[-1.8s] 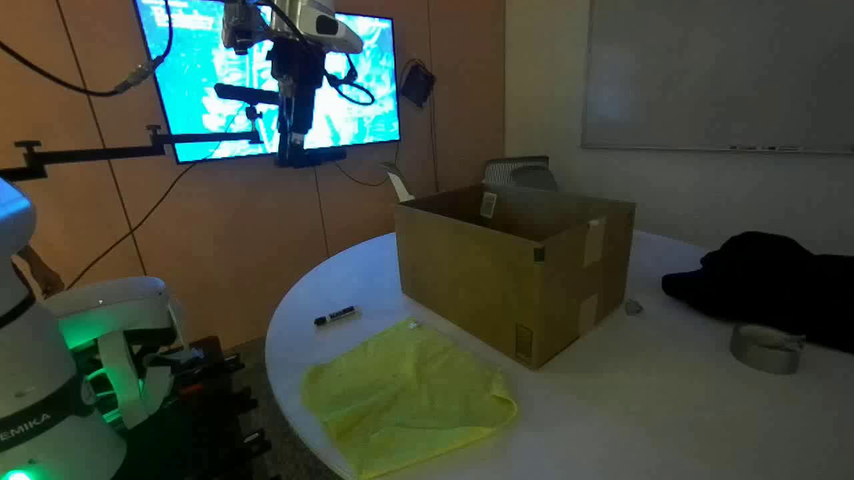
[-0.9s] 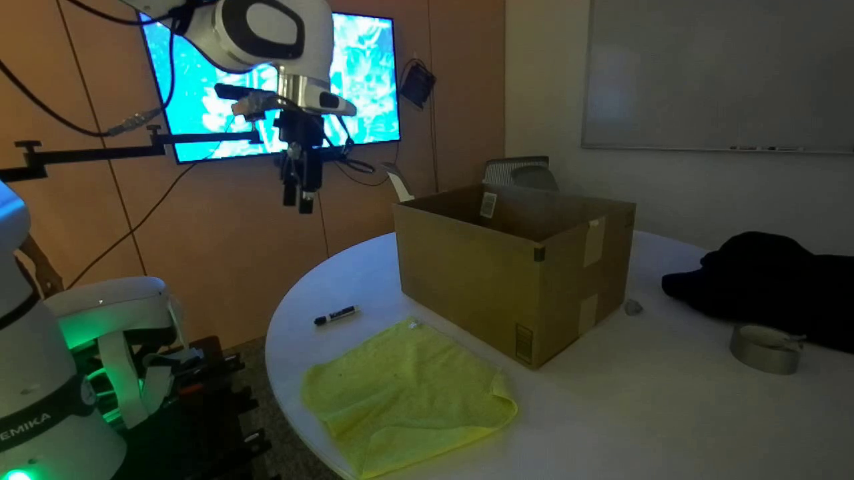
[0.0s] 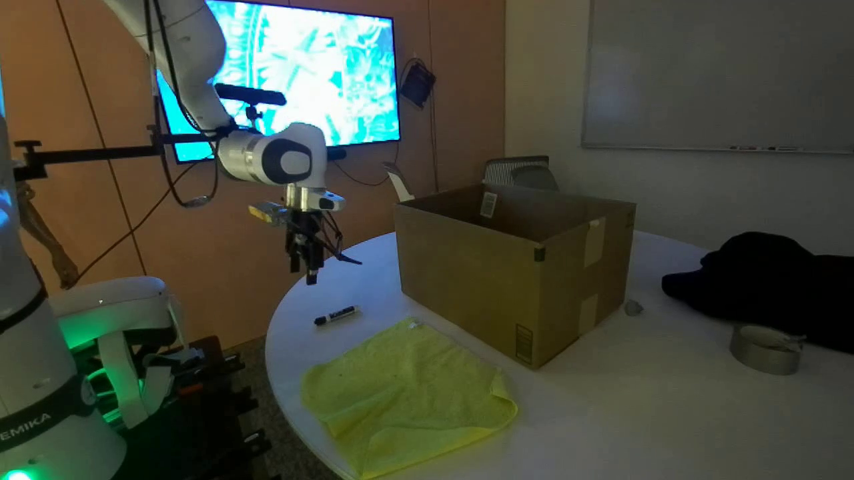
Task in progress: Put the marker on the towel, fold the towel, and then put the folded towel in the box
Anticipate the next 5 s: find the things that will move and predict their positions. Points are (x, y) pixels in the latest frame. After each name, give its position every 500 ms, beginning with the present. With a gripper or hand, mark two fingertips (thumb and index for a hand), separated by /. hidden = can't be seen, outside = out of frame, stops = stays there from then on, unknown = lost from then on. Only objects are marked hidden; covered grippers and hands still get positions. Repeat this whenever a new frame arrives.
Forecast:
black and white marker: (338, 316) (338, 316) (338, 316) (338, 316) (338, 316) (338, 315) (339, 312) (348, 309) (372, 326) (376, 350) (376, 366)
hand on the right: (76, 273)/(71, 288) (70, 273)/(63, 287) (64, 273)/(58, 286) (58, 272)/(53, 285) (57, 272)/(52, 285) (56, 273)/(52, 286) (59, 276)/(54, 290) stops
gripper: (312, 283)/(296, 273) (329, 296)/(314, 283) (331, 311)/(314, 299) (335, 324)/(317, 313) (345, 324)/(328, 313) (346, 324)/(337, 317) (343, 323)/(341, 321) (353, 319)/(351, 318) (381, 339)/(380, 338) (385, 367)/(384, 365) (382, 386)/(376, 377)

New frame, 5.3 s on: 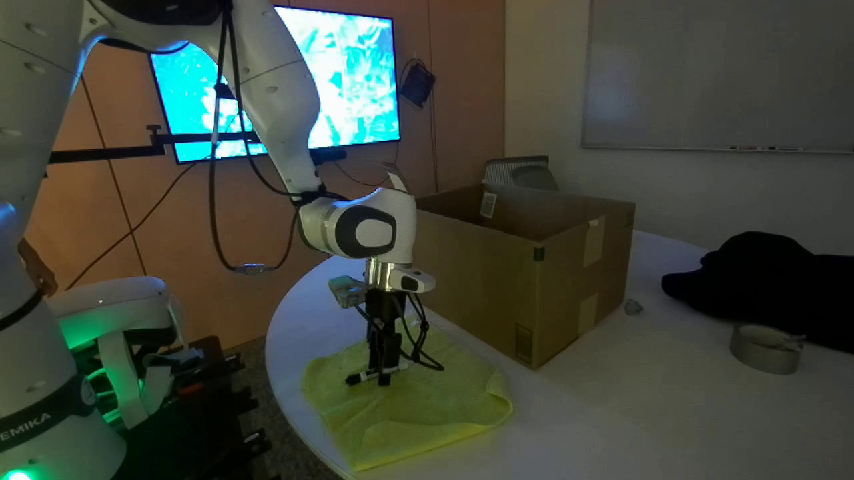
black and white marker: (376, 373) (376, 373) (376, 373) (376, 373) (372, 369) (367, 364) (363, 362) (365, 365) hidden hidden hidden
yellow towel: (403, 393) (403, 393) (403, 393) (403, 393) (399, 389) (392, 384) (390, 382) (392, 383) (393, 388) stops
hand on the right: (56, 283)/(49, 296) (57, 281)/(50, 294) (56, 277)/(50, 290) (54, 275)/(47, 288) (53, 276)/(47, 289) (52, 278)/(46, 291) (53, 280)/(47, 293) (54, 281)/(48, 294) (63, 280)/(57, 293) (73, 278)/(67, 291) outside
gripper: (385, 384)/(375, 369) (386, 344)/(371, 331) (365, 332)/(349, 319) (363, 350)/(345, 334) (364, 359)/(348, 345) (358, 354)/(349, 347) (355, 348)/(353, 346) (362, 343)/(360, 341) (363, 364)/(361, 361) (357, 376)/(354, 366) (372, 367)/(367, 345)

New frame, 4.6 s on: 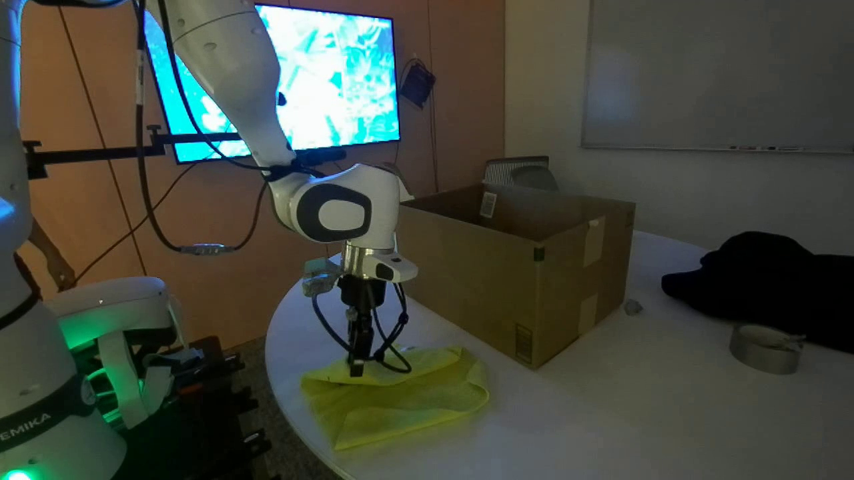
yellow towel: (394, 395) (394, 395) (394, 395) (394, 395) (395, 398) (397, 405) (401, 409) (409, 397) (394, 382) (374, 381) (372, 381)
hand on the right: (75, 277)/(69, 291) outside outside (31, 292)/(28, 305) (29, 292)/(27, 305) (26, 291)/(25, 304) (25, 291)/(23, 304) (29, 292)/(27, 305) outside outside outside
gripper: (358, 375)/(355, 363) (377, 370)/(371, 345) (393, 410)/(381, 376) (411, 431)/(388, 396) (423, 445)/(398, 410) (424, 447)/(410, 426) (425, 430)/(423, 428) (440, 382)/(440, 382) (398, 360)/(398, 360) (371, 368)/(363, 366) (387, 354)/(361, 348)

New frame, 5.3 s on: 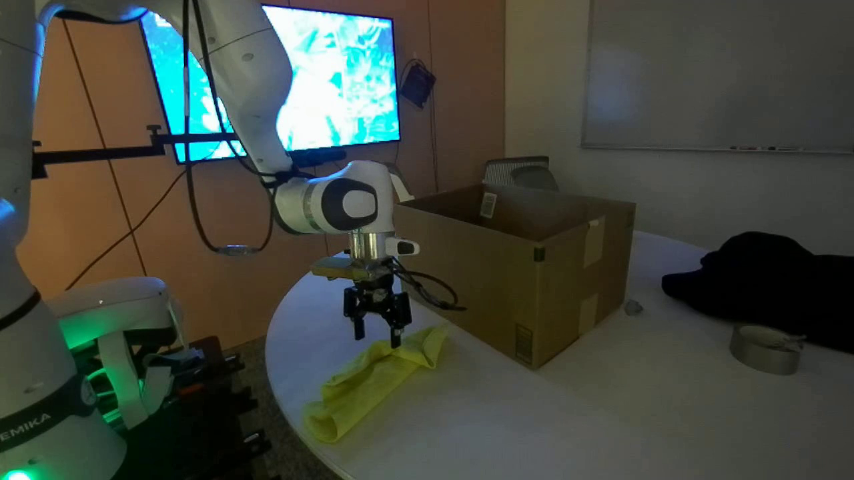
yellow towel: (372, 381) (372, 381) (371, 384) (371, 387) (385, 365) (399, 344) (440, 243) (461, 177) (471, 171) hidden hidden
hand on the right: outside outside outside outside outside (80, 283)/(73, 295) (121, 276)/(113, 287) stops
hand on the left: outside outside outside outside outside outside outside (90, 13)/(105, 21) (135, 37)/(151, 47) outside outside
gripper: (396, 346)/(362, 340) (401, 357)/(364, 350) (397, 380)/(360, 369) (395, 388)/(369, 379) (396, 385)/(384, 381) (420, 344)/(407, 340) (456, 229)/(445, 229) (467, 161)/(458, 163) (484, 170)/(478, 170) (499, 196)/(493, 195) (500, 199)/(484, 198)

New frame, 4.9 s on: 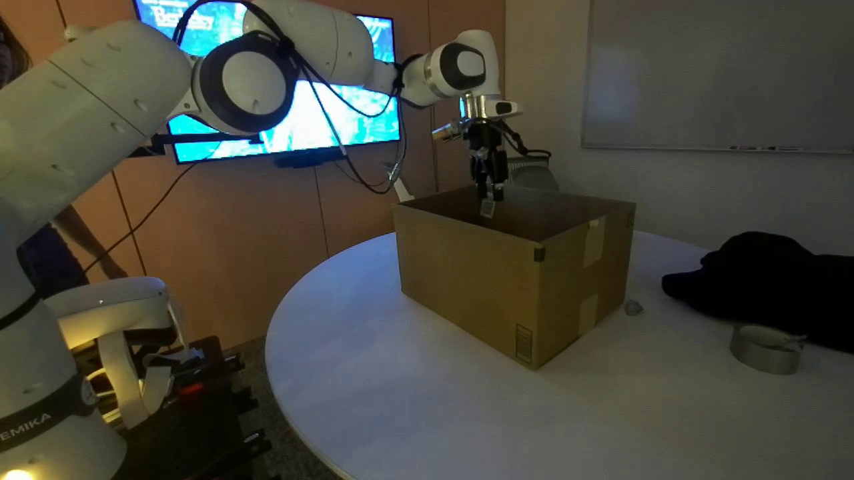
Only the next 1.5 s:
gripper: (500, 201)/(486, 200) (488, 176)/(467, 178) (469, 125)/(444, 133) (442, 110)/(420, 118)

